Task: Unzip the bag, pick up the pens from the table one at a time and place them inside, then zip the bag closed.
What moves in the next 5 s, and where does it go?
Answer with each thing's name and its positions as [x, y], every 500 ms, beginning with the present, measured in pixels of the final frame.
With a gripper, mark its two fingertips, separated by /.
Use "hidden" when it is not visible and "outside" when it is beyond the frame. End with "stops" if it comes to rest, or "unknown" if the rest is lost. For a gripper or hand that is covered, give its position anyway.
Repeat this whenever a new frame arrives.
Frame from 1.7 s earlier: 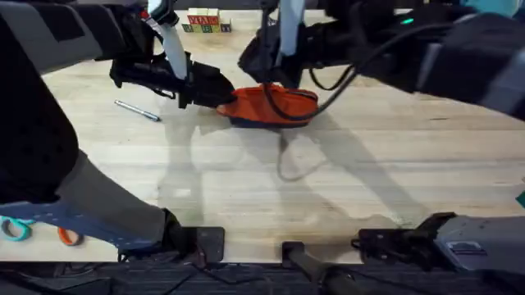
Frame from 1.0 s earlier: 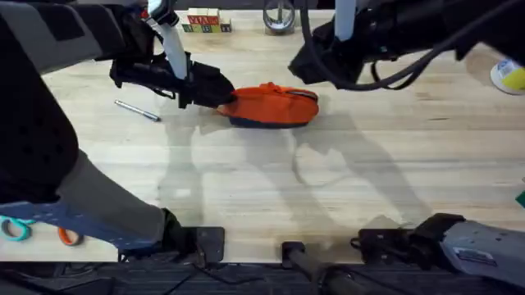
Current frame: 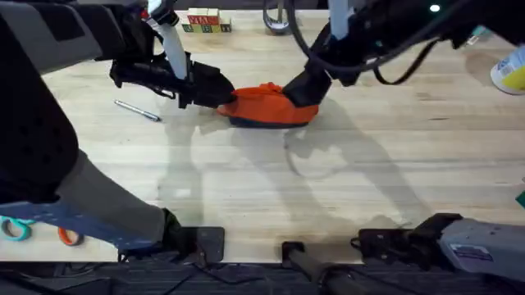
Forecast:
robot's right gripper: [285, 87]/[309, 50] [271, 70]/[295, 38] [268, 82]/[290, 56] [267, 90]/[288, 68] [267, 92]/[286, 72] [271, 89]/[278, 81] [274, 85]/[275, 84] [278, 85]/[278, 85] [281, 77]/[281, 77] [276, 74]/[276, 74] [264, 70]/[264, 70]

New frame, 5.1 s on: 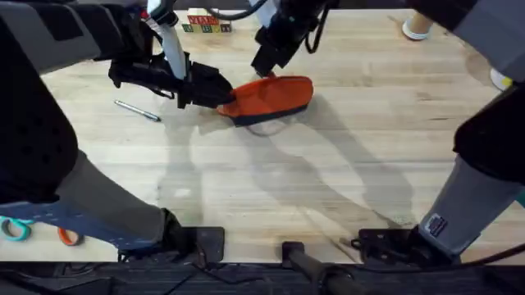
robot's left gripper: [236, 94]/[236, 94] [236, 94]/[236, 94] [236, 94]/[236, 94] [236, 94]/[236, 94] [236, 94]/[236, 94] [236, 94]/[236, 95] [236, 94]/[236, 94] [236, 94]/[236, 94] [236, 92]/[237, 95] [236, 75]/[241, 103] [230, 71]/[235, 100]
robot's right gripper: [261, 72]/[261, 72] [241, 81]/[241, 81] [227, 78]/[227, 78] [225, 77]/[225, 77] [221, 82]/[231, 70] [220, 86]/[241, 57] [236, 85]/[259, 53] [272, 71]/[302, 37] [303, 90]/[337, 55] stops

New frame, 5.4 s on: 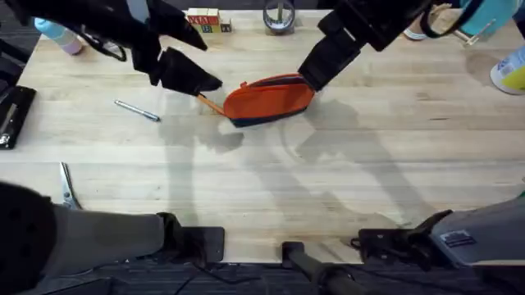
robot's left gripper: [207, 48]/[221, 79] [181, 64]/[212, 74] [180, 69]/[212, 76] stops
robot's right gripper: [312, 81]/[349, 51] [337, 62]/[338, 61] [355, 46]/[355, 45] [341, 46]/[341, 46] [323, 68]/[323, 68] [307, 72]/[307, 72] [297, 83]/[297, 83] [294, 96]/[289, 84] [295, 100]/[287, 81] [300, 87]/[291, 72] [304, 58]/[295, 35]

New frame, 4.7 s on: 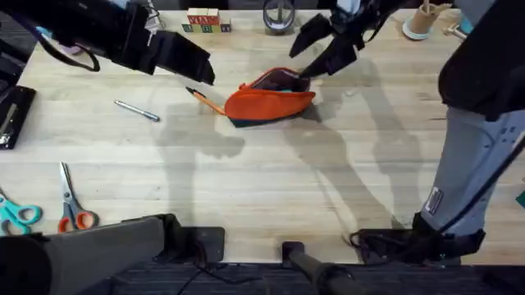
robot's left gripper: [177, 69]/[210, 76] [177, 69]/[210, 76] [177, 69]/[210, 76] [177, 69]/[210, 76] [177, 69]/[210, 76] [177, 69]/[210, 76] [160, 67]/[201, 63] [158, 74]/[199, 52] [180, 101]/[210, 77] [187, 106]/[214, 85] [200, 105]/[217, 93]
robot's right gripper: [300, 72]/[291, 54] [311, 53]/[302, 27] [327, 56]/[333, 31] [318, 72]/[337, 44] [350, 107]/[376, 75] [351, 102]/[383, 75] stops

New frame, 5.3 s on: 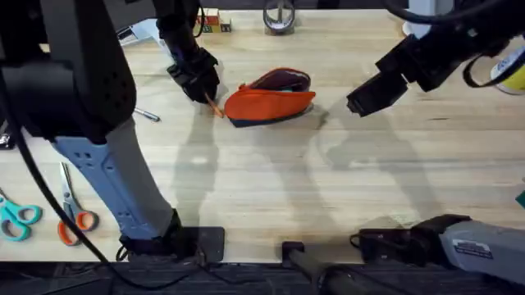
orange pen with black tip: [208, 99] [205, 96] [197, 83] [194, 61] [223, 46] [266, 34] [283, 23] [288, 44] [287, 66] [284, 71] hidden
robot's left gripper: [208, 99]/[209, 99] [208, 99]/[208, 99] [194, 75]/[195, 75] [193, 52]/[193, 52] [232, 46]/[232, 46] [263, 39]/[263, 39] [283, 25]/[283, 25] [289, 58]/[289, 58] [285, 70]/[285, 70] [281, 75]/[281, 75] [275, 63]/[286, 89]

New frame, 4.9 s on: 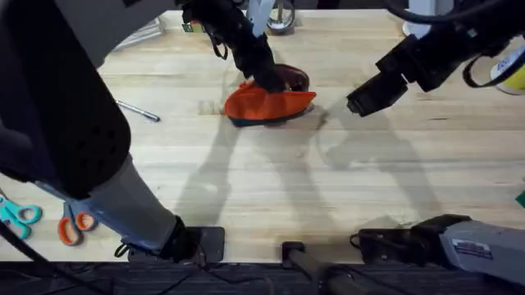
robot's left gripper: [276, 65]/[285, 85] [274, 62]/[288, 86] [229, 34]/[262, 47] [168, 56]/[212, 54] [135, 86]/[178, 75] [129, 115]/[159, 91] [126, 119]/[149, 91] [123, 120]/[143, 91] [125, 125]/[145, 98] [133, 111]/[135, 107] [135, 112]/[135, 112]

